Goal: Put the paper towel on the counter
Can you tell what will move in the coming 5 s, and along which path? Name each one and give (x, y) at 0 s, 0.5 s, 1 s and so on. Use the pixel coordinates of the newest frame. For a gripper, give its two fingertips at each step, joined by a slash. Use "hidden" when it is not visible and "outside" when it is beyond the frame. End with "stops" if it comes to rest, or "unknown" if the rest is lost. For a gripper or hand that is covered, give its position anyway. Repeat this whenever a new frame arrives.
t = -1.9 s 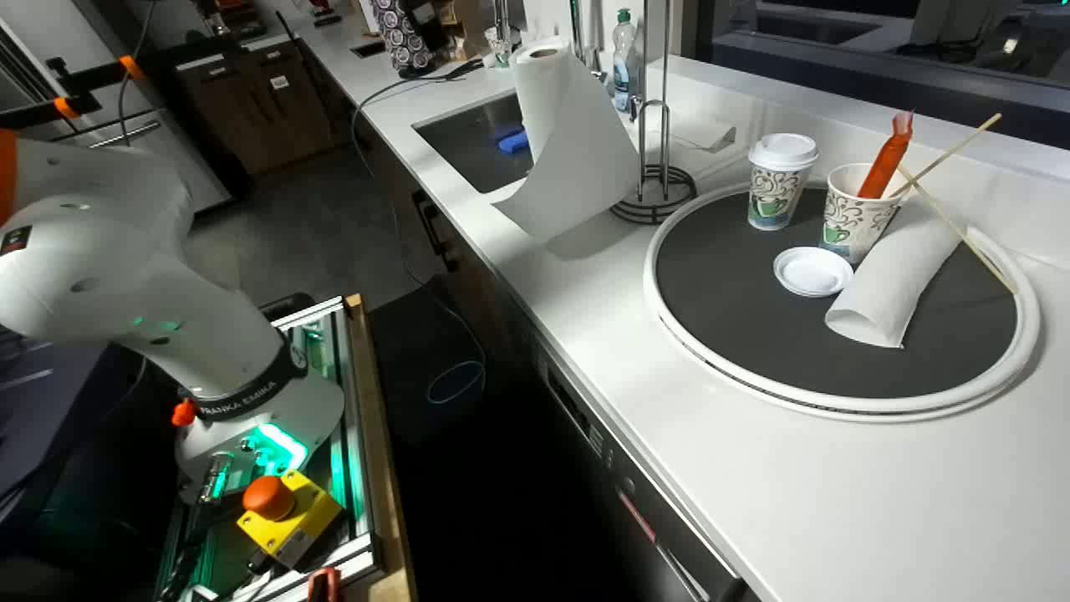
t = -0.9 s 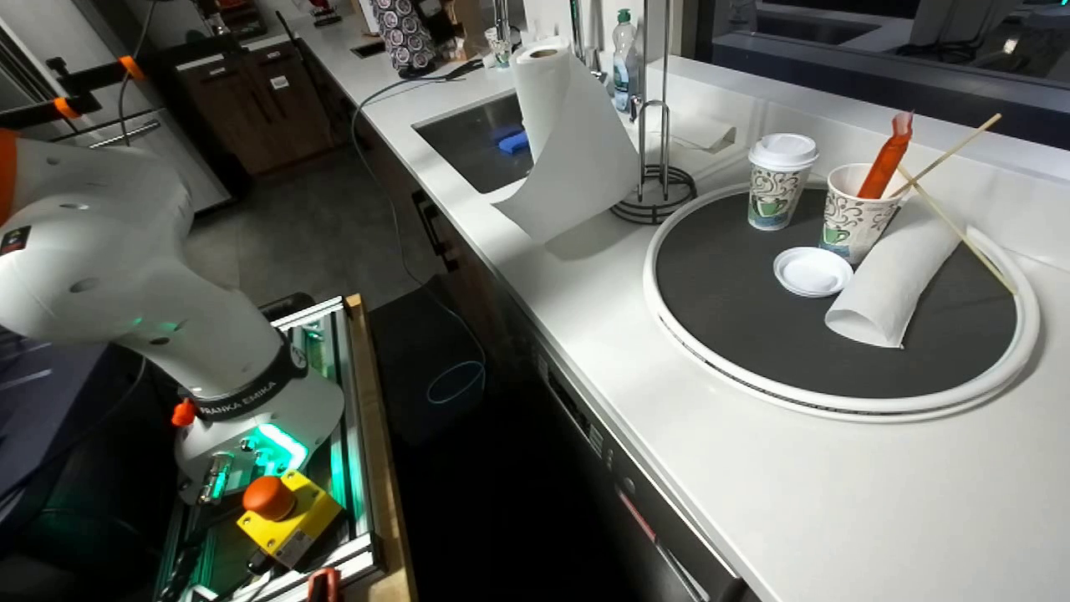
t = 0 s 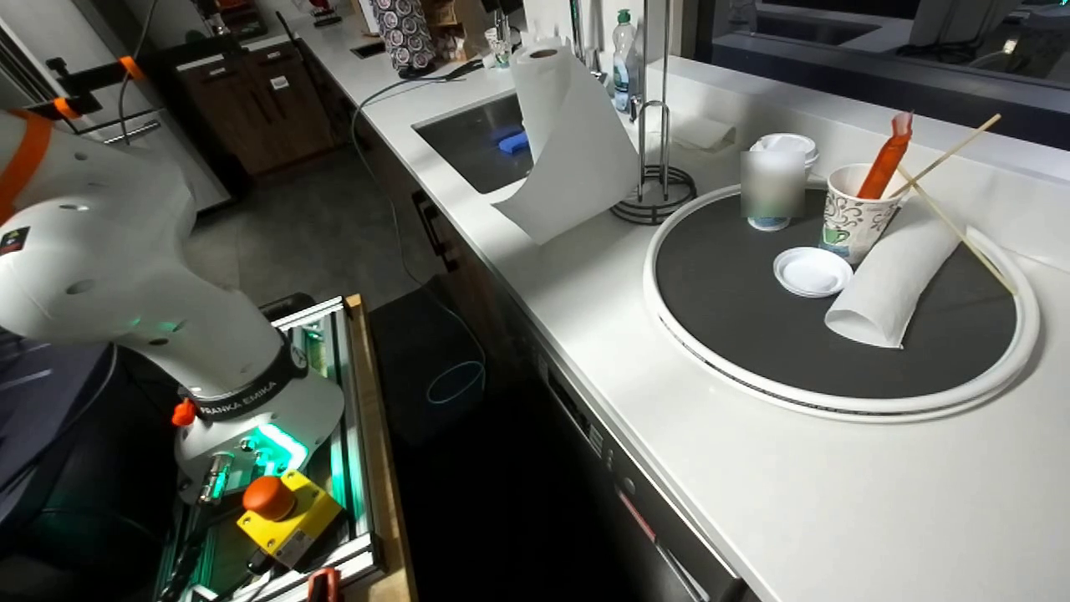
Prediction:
white paper towel roll: (563, 144) (563, 144) (563, 144) (563, 144) (562, 141) (553, 121) (544, 101) (560, 63) (596, 25) (660, 17) (689, 38)
robot gripper: outside (517, 22)/(542, 38) (529, 24)/(554, 43) (535, 39)/(559, 60) (543, 55)/(560, 75) outside outside outside outside outside outside

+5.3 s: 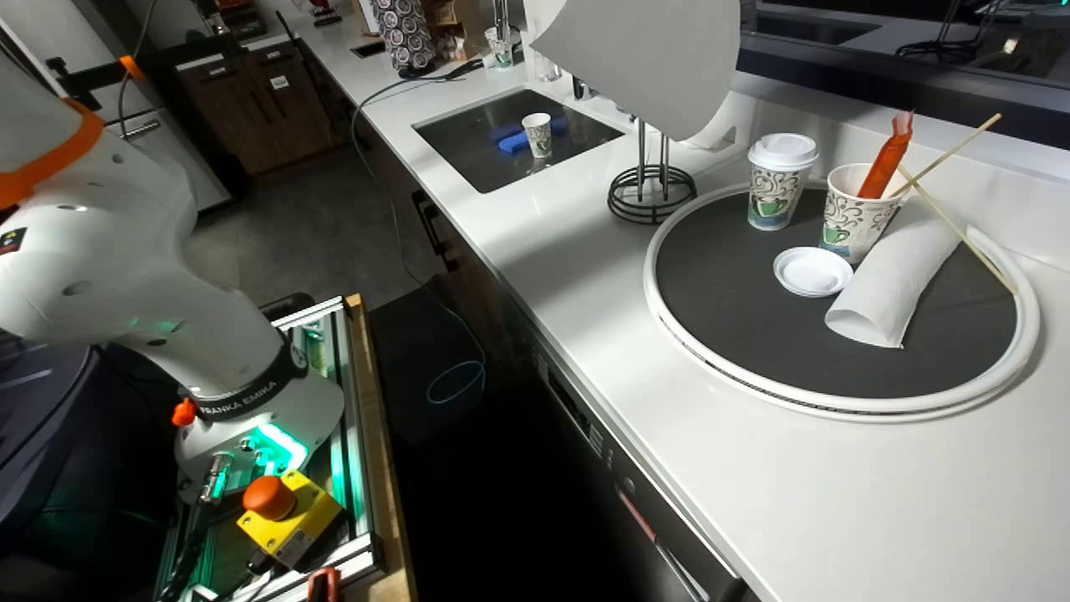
white paper towel roll: (647, 50) (655, 48) (658, 54) (668, 55) (645, 52) (646, 57) (658, 69) (663, 85) (605, 128) (560, 162) (548, 178)
wooden chopstick: (956, 229) (956, 229) (956, 229) (956, 229) (950, 255) stops

